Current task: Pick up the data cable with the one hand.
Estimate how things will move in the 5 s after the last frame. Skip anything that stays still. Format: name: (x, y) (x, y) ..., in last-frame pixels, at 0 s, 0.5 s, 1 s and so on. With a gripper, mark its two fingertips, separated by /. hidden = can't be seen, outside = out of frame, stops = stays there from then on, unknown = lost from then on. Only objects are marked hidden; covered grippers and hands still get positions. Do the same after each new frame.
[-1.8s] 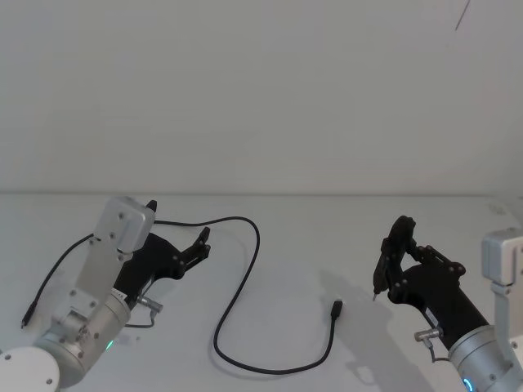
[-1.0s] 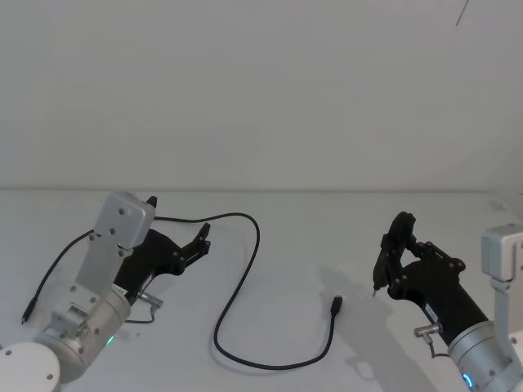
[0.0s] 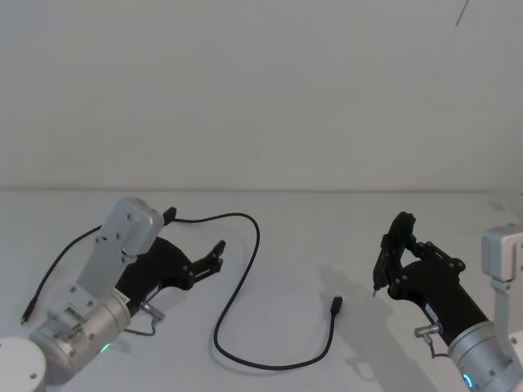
black data cable: (204, 283) (204, 283) (204, 283) (204, 283) (204, 283) (204, 283) (202, 282) (198, 279) (194, 276) (193, 271) (193, 265)
black voltage tester pen: (392, 252) (392, 253) (392, 254) (392, 255) (392, 255) (392, 255) (392, 255) (392, 255) (394, 252) (404, 239) (413, 225)
left gripper: (173, 208)/(223, 241) (196, 239)/(238, 282) (219, 270)/(254, 324) (239, 294)/(269, 353) (253, 308)/(283, 364) (268, 323)/(298, 374) (278, 335)/(304, 377) (284, 345)/(298, 368) (288, 350)/(292, 359) (283, 339)/(288, 348) (279, 327)/(283, 337)
right gripper: (400, 231)/(386, 238) (400, 232)/(386, 239) (400, 234)/(386, 241) (400, 234)/(386, 242) (400, 234)/(386, 242) (400, 234)/(386, 242) (400, 234)/(386, 242) (400, 234)/(386, 242) (403, 232)/(388, 240) (414, 221)/(400, 229) (425, 210)/(413, 219)

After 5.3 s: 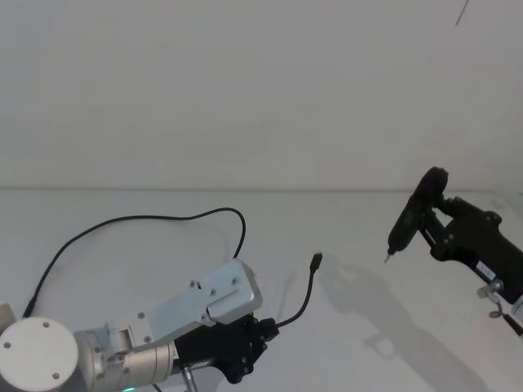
black data cable: (191, 262) (192, 261) (201, 265) (204, 266) stops
black voltage tester pen: (417, 211) (416, 180) (400, 180) (396, 191) (392, 201) stops
left gripper: (275, 321)/(279, 331) (277, 319)/(280, 330) (294, 323)/(297, 334) (298, 326)/(302, 337) (302, 329)/(306, 339) stops
right gripper: (429, 197)/(416, 205) (430, 167)/(417, 179) (414, 168)/(402, 180) (409, 178)/(398, 190) (405, 187)/(394, 200) stops

